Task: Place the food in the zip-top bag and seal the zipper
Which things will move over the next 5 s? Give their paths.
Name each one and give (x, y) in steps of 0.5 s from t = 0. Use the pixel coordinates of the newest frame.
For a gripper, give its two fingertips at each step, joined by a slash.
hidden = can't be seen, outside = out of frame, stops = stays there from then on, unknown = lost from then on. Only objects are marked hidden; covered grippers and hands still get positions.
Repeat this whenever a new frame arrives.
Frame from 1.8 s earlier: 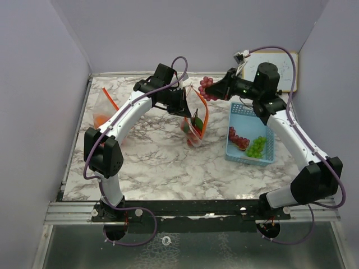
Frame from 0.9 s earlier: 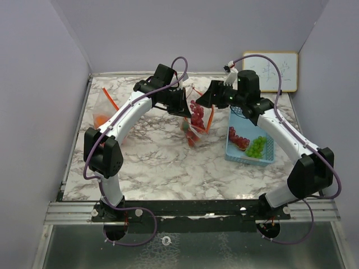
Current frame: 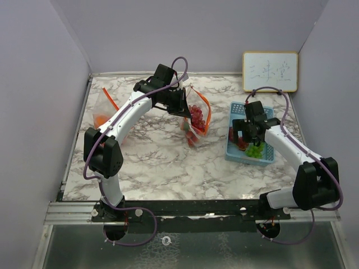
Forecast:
red grape bunch: (238, 138) (240, 137) (237, 107) (197, 96) (199, 116) (199, 115) (199, 115) (199, 115) stops
green grape bunch: (256, 147) (254, 147) (253, 147) (253, 147) (253, 147) (253, 147) (252, 148) (240, 115) (212, 102) (201, 110) (202, 117)
robot's right gripper: (236, 141)/(256, 140) (233, 139)/(247, 137) (235, 114)/(237, 114) (193, 100)/(195, 99) (199, 106)/(215, 104) (237, 135)/(258, 140) (240, 151)/(260, 156) (243, 132)/(245, 132) (201, 99)/(202, 99) (199, 116)/(207, 115) (200, 95)/(214, 94)

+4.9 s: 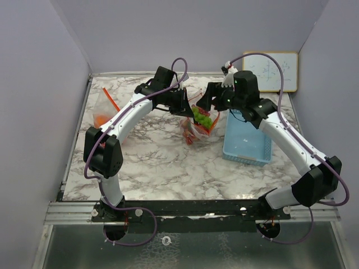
clear zip-top bag with orange zipper and strawberries: (199, 118) (200, 120) (200, 120) (197, 109) (191, 121) (189, 129) (190, 125) (187, 118) (186, 118) stops
red grape bunch: (201, 120) (201, 120) (199, 120) (192, 105) (186, 122) (186, 133) (188, 127) (185, 117) (184, 118) (184, 121) (182, 118)
red grape bunch: (202, 115) (202, 114) (203, 115) (195, 102) (183, 117) (182, 126) (184, 121) (181, 113) (180, 114) (180, 117) (179, 113)
green grape bunch: (202, 117) (203, 117) (205, 123) (201, 112) (191, 126) (188, 136) (189, 131) (187, 122) (186, 123) (186, 126) (184, 123)
robot's left gripper: (194, 116)/(194, 116) (194, 116)/(194, 116) (195, 113)/(196, 113) (167, 96)/(184, 104) (165, 86)/(180, 105) (186, 93)/(192, 112) (191, 98)/(194, 109) (193, 101)/(193, 101) (191, 101)/(192, 101) (191, 101)/(191, 101) (189, 98)/(189, 98)
robot's right gripper: (198, 103)/(211, 101) (197, 93)/(210, 94) (202, 93)/(204, 94) (194, 81)/(195, 80) (185, 93)/(185, 92) (186, 101)/(186, 100) (186, 102)/(186, 101) (187, 96)/(189, 88) (192, 94)/(195, 80) (191, 95)/(192, 89) (192, 93)/(192, 92)

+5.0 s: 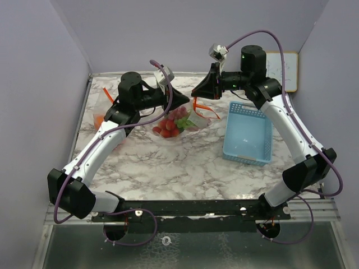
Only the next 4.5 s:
clear zip-top bag with orange zipper and strawberries: (184, 119) (187, 120) (193, 123) (194, 127) (188, 126) (186, 121) (180, 115) (182, 114) (176, 111) (171, 109)
red grape bunch: (182, 118) (185, 121) (189, 123) (190, 128) (187, 129) (184, 124) (178, 118) (180, 118) (176, 114) (172, 111)
red grape bunch: (178, 113) (182, 116) (187, 119) (188, 124) (183, 125) (180, 120) (174, 113) (177, 113) (171, 110) (167, 108)
green grape bunch: (184, 123) (187, 126) (193, 129) (195, 134) (189, 135) (185, 130) (179, 123) (183, 122) (179, 114) (176, 109)
robot's left gripper: (189, 98)/(189, 98) (188, 97)/(188, 97) (192, 96)/(194, 101) (199, 108)/(199, 111) (195, 110)/(195, 110) (190, 102)/(190, 102) (178, 93)/(178, 93) (177, 93)/(177, 93) (152, 81)/(166, 80) (135, 87)/(153, 81)
robot's right gripper: (192, 93)/(192, 92) (190, 91)/(190, 89) (191, 100)/(190, 99) (190, 103)/(190, 102) (190, 103)/(190, 102) (191, 103)/(191, 101) (205, 114)/(207, 113) (220, 115)/(222, 114) (214, 106)/(233, 101) (213, 103)/(233, 99)

